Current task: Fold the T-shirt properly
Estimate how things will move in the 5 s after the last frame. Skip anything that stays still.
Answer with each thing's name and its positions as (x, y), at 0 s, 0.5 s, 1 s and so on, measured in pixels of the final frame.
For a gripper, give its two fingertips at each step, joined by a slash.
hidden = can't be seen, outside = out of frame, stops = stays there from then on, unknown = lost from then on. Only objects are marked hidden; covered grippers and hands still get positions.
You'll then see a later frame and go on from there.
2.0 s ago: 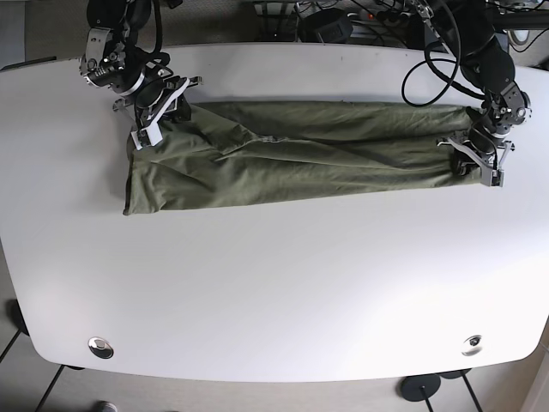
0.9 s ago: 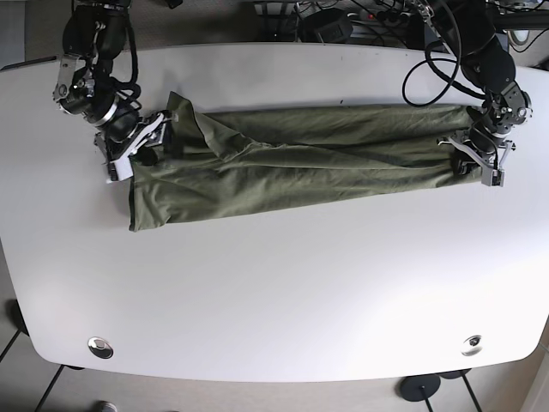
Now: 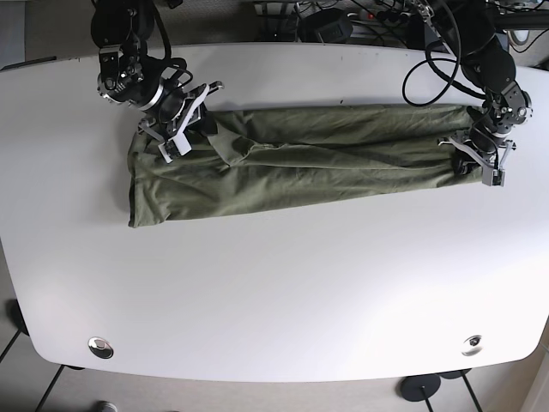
olive green T-shirt: (283, 161) (287, 159) (287, 159) (288, 158) (290, 158) (282, 159) (272, 161) (260, 161) stops
robot's left gripper: (465, 170)/(461, 170) (465, 170)/(461, 170) (464, 170)/(461, 170) (464, 170)/(461, 170) (522, 156)/(497, 161) (476, 140)/(467, 142) (427, 167)/(425, 167) (340, 167)/(338, 166) (318, 175)/(305, 166) (346, 217)/(320, 204) (378, 167)/(372, 164)
robot's right gripper: (211, 134)/(209, 135) (200, 186)/(199, 186) (182, 198)/(150, 214) (194, 175)/(189, 176) (194, 178)/(190, 179) (196, 177)/(191, 178) (196, 177)/(192, 178) (197, 177)/(192, 178) (204, 177)/(199, 178) (207, 192)/(202, 194) (97, 206)/(76, 191)

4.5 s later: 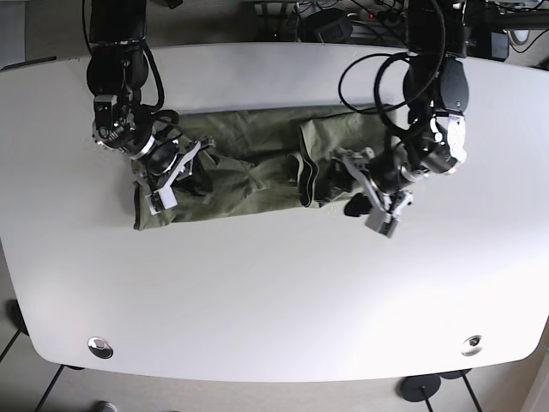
olive green T-shirt: (262, 162) (264, 162) (267, 161) (272, 161) (292, 164) (307, 166) stops
robot's left gripper: (346, 217)/(320, 204) (378, 167)/(372, 164) (382, 171)/(376, 168) (383, 174)/(377, 171) (357, 174)/(350, 171) (357, 174)/(350, 171) (365, 186)/(358, 183) (476, 185)/(468, 183) (321, 171)/(314, 165) (413, 163)/(406, 159) (348, 135)/(340, 130)
robot's right gripper: (207, 192)/(202, 194) (97, 206)/(76, 191) (156, 180)/(134, 168) (163, 169)/(160, 168) (201, 194)/(197, 196) (320, 182)/(316, 185) (359, 160)/(323, 199) (327, 187)/(284, 219) (271, 204)/(265, 206) (268, 196)/(263, 198) (267, 250)/(261, 252)

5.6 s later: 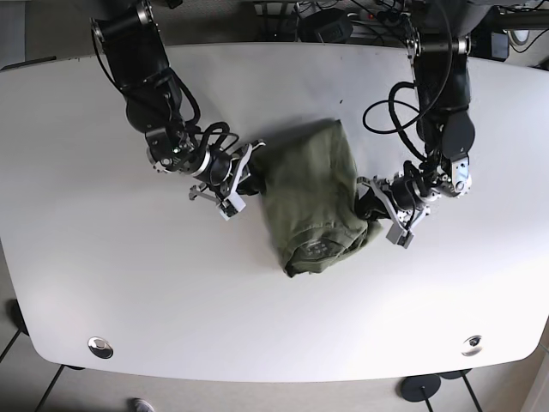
olive green T-shirt: (314, 198) (314, 202) (326, 204) (392, 193) (508, 154) (532, 146) stops
black T-shirt: hidden hidden hidden hidden hidden hidden hidden hidden (264, 324) (261, 264) (261, 264)
robot's left gripper: (369, 224)/(363, 221) (361, 254)/(351, 250) (317, 229)/(286, 224) (443, 207)/(418, 200) outside/(546, 155) (454, 237)/(427, 219) (347, 173)/(322, 162) (370, 68)/(343, 61) outside outside (404, 61)/(378, 56)
robot's right gripper: (260, 186)/(255, 189) (263, 173)/(258, 177) (211, 200)/(205, 202) (202, 211)/(197, 213) (211, 193)/(204, 195) (190, 203)/(184, 205) (154, 176)/(148, 177) (149, 68)/(143, 69) outside outside (148, 14)/(142, 16)

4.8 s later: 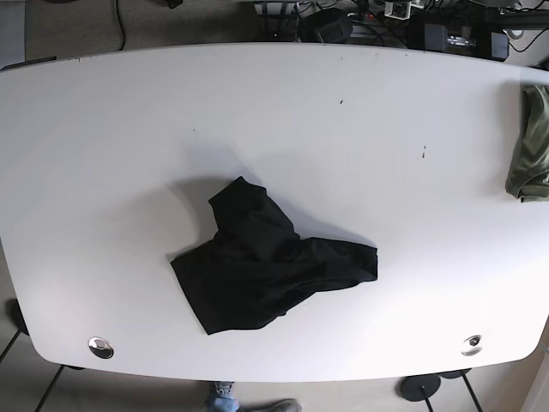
olive green T-shirt: (532, 146) (532, 146) (532, 146) (532, 146) (532, 146) (532, 146) (532, 146) (532, 146) (532, 146) (532, 150) (533, 189)
black T-shirt: (261, 264) (261, 264) (261, 264) (262, 236) (278, 179) (282, 167) (288, 165) (286, 171) (281, 178) (286, 203) (291, 208)
robot's left gripper: (391, 21)/(366, 16) (414, 121)/(387, 116) (424, 185)/(388, 180) (422, 187)/(386, 183) (424, 191)/(388, 186) (402, 181)/(366, 174) (370, 175)/(334, 164) (304, 167)/(273, 150) (316, 184)/(313, 183) (436, 181)/(435, 181) (458, 169)/(457, 169)
robot's right gripper: outside (145, 83)/(139, 84) (205, 203)/(176, 212) (262, 184)/(260, 186) (337, 114)/(317, 146) (224, 216)/(196, 225) (241, 194)/(235, 196) (238, 199)/(234, 200) (221, 206)/(218, 208) (159, 231)/(156, 232) (153, 224)/(149, 224)

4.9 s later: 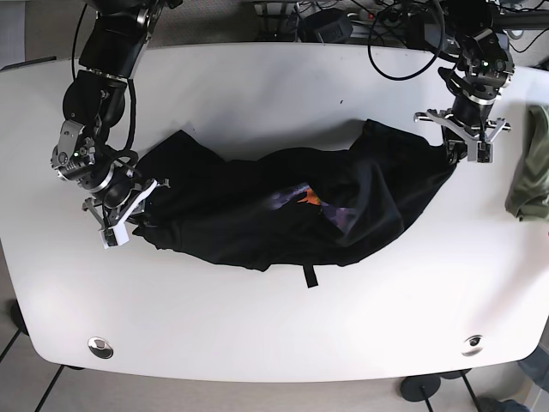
olive green T-shirt: (533, 166) (533, 282) hidden hidden hidden hidden hidden hidden hidden hidden hidden
black T-shirt: (295, 199) (274, 243) (276, 270) (285, 224) (287, 181) (287, 178) (291, 185) (297, 233) (300, 220) (297, 187) (295, 185)
robot's left gripper: (453, 166)/(452, 166) (448, 258)/(447, 257) (506, 384)/(505, 384) (453, 184)/(452, 184) (441, 151)/(441, 150) (438, 160)/(437, 160) (441, 173)/(440, 173) (463, 233)/(462, 233) (489, 240)/(489, 240) (486, 229)/(485, 229) (485, 225)/(484, 225)
robot's right gripper: (154, 223)/(150, 224) (149, 290)/(145, 291) (117, 380)/(113, 381) (152, 189)/(148, 190) (162, 147)/(144, 153) (219, 220)/(185, 233) (230, 207)/(227, 209) (223, 288)/(219, 290) (243, 227)/(240, 229) (260, 178)/(225, 202) (277, 203)/(249, 218)

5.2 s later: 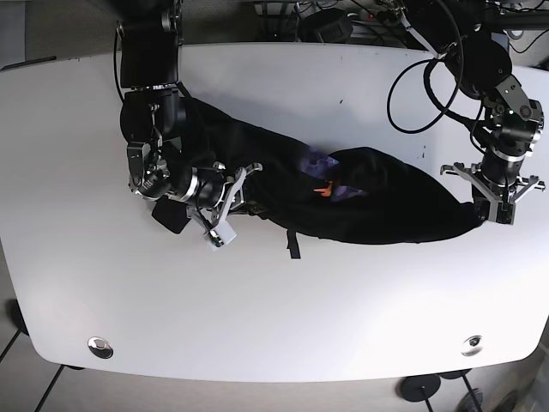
black T-shirt: (295, 185) (256, 250) (369, 360) (314, 272) (293, 223) (293, 219) (291, 217) (312, 208) (333, 176) (310, 163) (310, 163)
robot's left gripper: (484, 226)/(483, 226) (473, 268)/(472, 268) outside (439, 237)/(438, 237) (446, 153)/(418, 143) (425, 258)/(400, 251) (364, 276)/(340, 279) (336, 270)/(334, 270) (461, 198)/(460, 198) (506, 138)/(482, 140) (493, 161)/(473, 166)
robot's right gripper: (264, 208)/(262, 209) (217, 324)/(214, 326) outside (164, 253)/(162, 254) (164, 211)/(161, 211) (172, 211)/(169, 212) (173, 211)/(171, 211) (165, 217)/(162, 218) (149, 215)/(146, 216) (148, 212)/(146, 212) (149, 203)/(146, 204)

